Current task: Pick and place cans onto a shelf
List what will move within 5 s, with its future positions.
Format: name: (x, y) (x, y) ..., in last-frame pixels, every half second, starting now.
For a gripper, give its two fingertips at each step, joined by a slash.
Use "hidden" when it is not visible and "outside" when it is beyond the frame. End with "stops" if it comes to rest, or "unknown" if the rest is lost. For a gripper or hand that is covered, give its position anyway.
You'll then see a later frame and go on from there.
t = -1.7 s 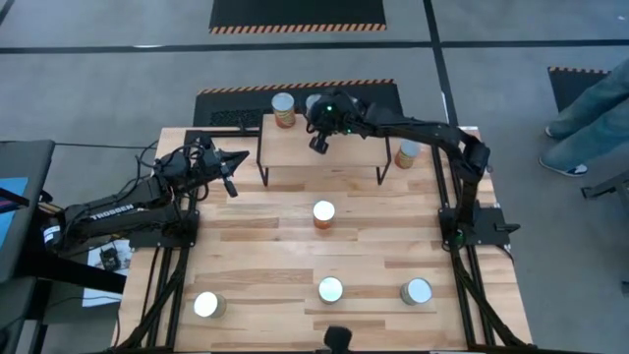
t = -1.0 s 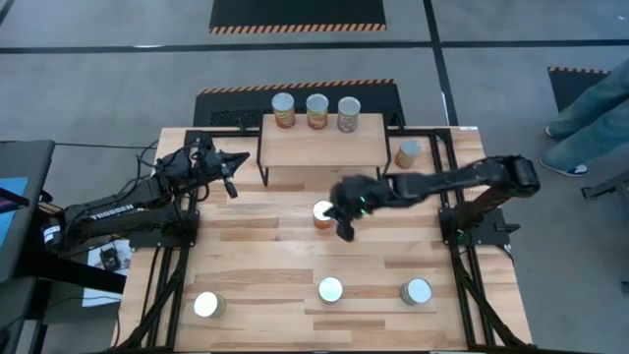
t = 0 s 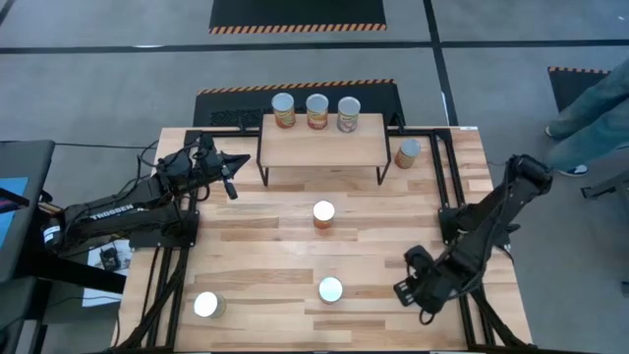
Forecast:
blue-label can: hidden hidden hidden hidden hidden (363, 127) (368, 119) stops
robot's right gripper: (409, 293)/(416, 289) (409, 300)/(421, 294) (410, 294)/(415, 290) (381, 256)/(381, 256) (363, 166)/(363, 166) (373, 126)/(373, 126) (374, 120)/(375, 120) (375, 118)/(375, 116) (373, 116)/(374, 111) (382, 108)/(382, 107) (385, 137)/(386, 137)

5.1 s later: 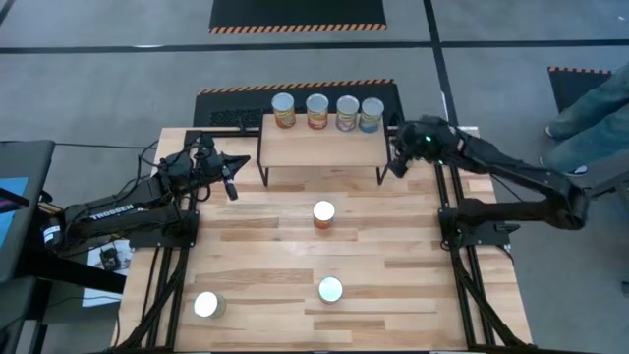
yellow-orange can: (407, 154) (407, 154) (407, 154) (407, 153) (411, 150) (412, 152) (372, 157) (302, 145) (291, 140) stops
robot's right gripper: (389, 141)/(389, 141) (409, 152)/(410, 151) (407, 154)/(415, 148) (406, 153)/(412, 148) (411, 151)/(412, 150) (419, 151)/(419, 150) (379, 159)/(379, 159) (304, 147)/(304, 147) (291, 139)/(291, 139) (288, 141)/(288, 139) (287, 138)/(287, 133)

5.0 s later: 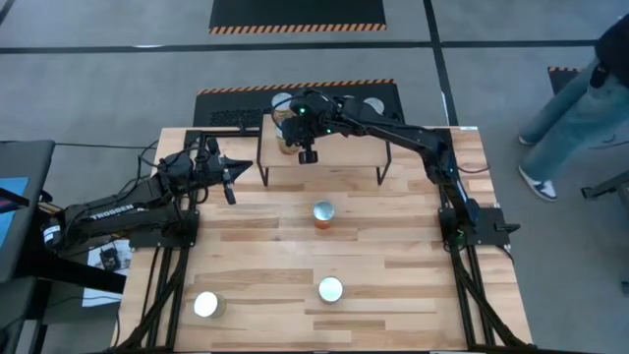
robot's left gripper: (253, 162)/(253, 162) (253, 162)/(253, 162) (253, 163)/(253, 163) (253, 163)/(253, 163) (253, 167)/(253, 167) (255, 174)/(255, 174) (270, 200)/(270, 200) (257, 238)/(257, 238) (237, 287)/(237, 287) (211, 301)/(214, 304) (211, 310)/(217, 317)
robot's right gripper: (287, 138)/(287, 133) (303, 147)/(302, 145) (298, 145)/(298, 144) (290, 141)/(290, 140) (294, 157)/(294, 157) (288, 177)/(288, 177) (337, 179)/(337, 179) (364, 177)/(364, 176) (370, 178)/(370, 178) stops

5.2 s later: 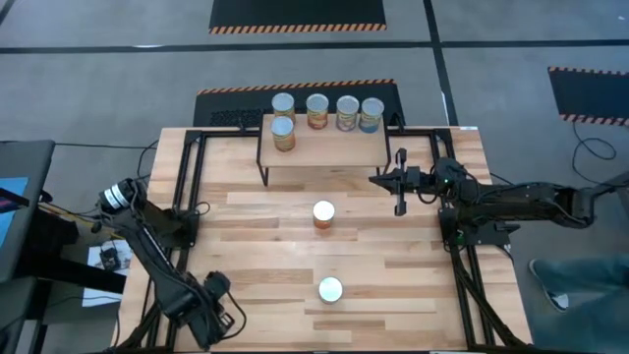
pale yellow-green can: hidden hidden (285, 239) (313, 242) (330, 240) (331, 235) stops
robot's left gripper: (209, 304)/(214, 309) (233, 279)/(233, 279) (286, 230)/(286, 230) (320, 231)/(320, 231) (329, 239)/(329, 239) (333, 238)/(333, 242) (319, 245)/(319, 245) (301, 224)/(301, 224) (298, 204)/(298, 204) (298, 203)/(298, 203) (299, 199)/(299, 199)
robot's right gripper: (369, 179)/(369, 179) (369, 179)/(369, 179) (370, 175)/(370, 174) (371, 175)/(371, 175) (369, 184)/(369, 184) (369, 184)/(369, 184) (368, 188)/(368, 186) (362, 193)/(362, 193) (344, 223)/(344, 221) (341, 225)/(340, 219) (348, 239)/(346, 224)

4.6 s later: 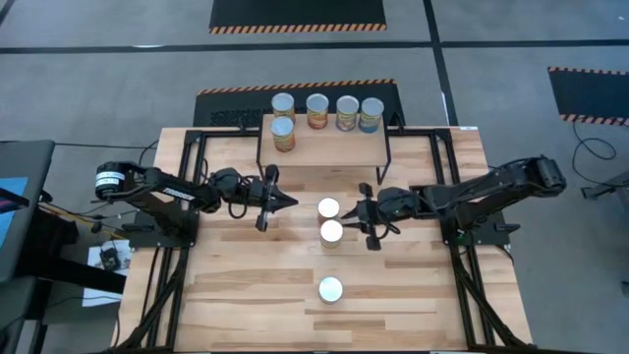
pale yellow-green can: (331, 234) (331, 234) (331, 234) (331, 233) (335, 228) (347, 209) (370, 145) (374, 135) stops
robot's right gripper: (342, 227)/(341, 219) (350, 242)/(347, 227) (340, 249)/(336, 236) (333, 242)/(331, 235) (335, 241)/(335, 240) (349, 210)/(349, 209) (366, 149)/(366, 148) (372, 135)/(372, 134) (367, 136)/(367, 135) (367, 138)/(368, 135) (374, 131)/(377, 121)

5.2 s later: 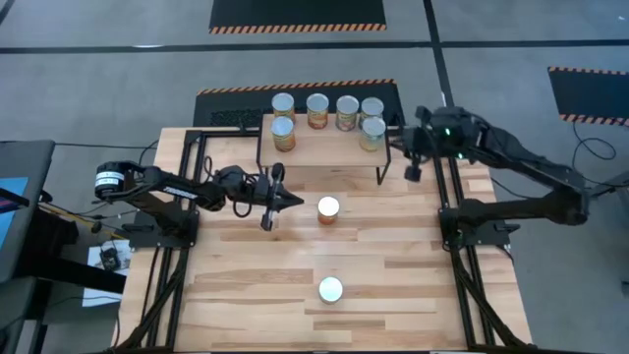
red-orange can: (328, 210) (328, 210) (328, 210) (329, 211) (331, 216) (330, 219) (330, 222) (329, 222) (330, 218) (329, 181) (342, 142)
robot's left gripper: (304, 202)/(304, 202) (316, 211)/(316, 211) (325, 211)/(324, 217) (326, 212)/(326, 215) (329, 224)/(329, 224) (329, 227)/(329, 227) (330, 227)/(330, 227) (332, 224)/(331, 226) (320, 220)/(319, 223) (285, 204)/(285, 204) (274, 197)/(274, 197)
robot's right gripper: (386, 144)/(387, 140) (377, 183)/(377, 183) (375, 196)/(375, 195) (374, 207)/(374, 206) (355, 222)/(354, 214) (340, 230)/(338, 220) (337, 228)/(335, 223) (337, 225)/(337, 224) (338, 224)/(338, 224) (335, 191)/(335, 191) (347, 146)/(347, 146)

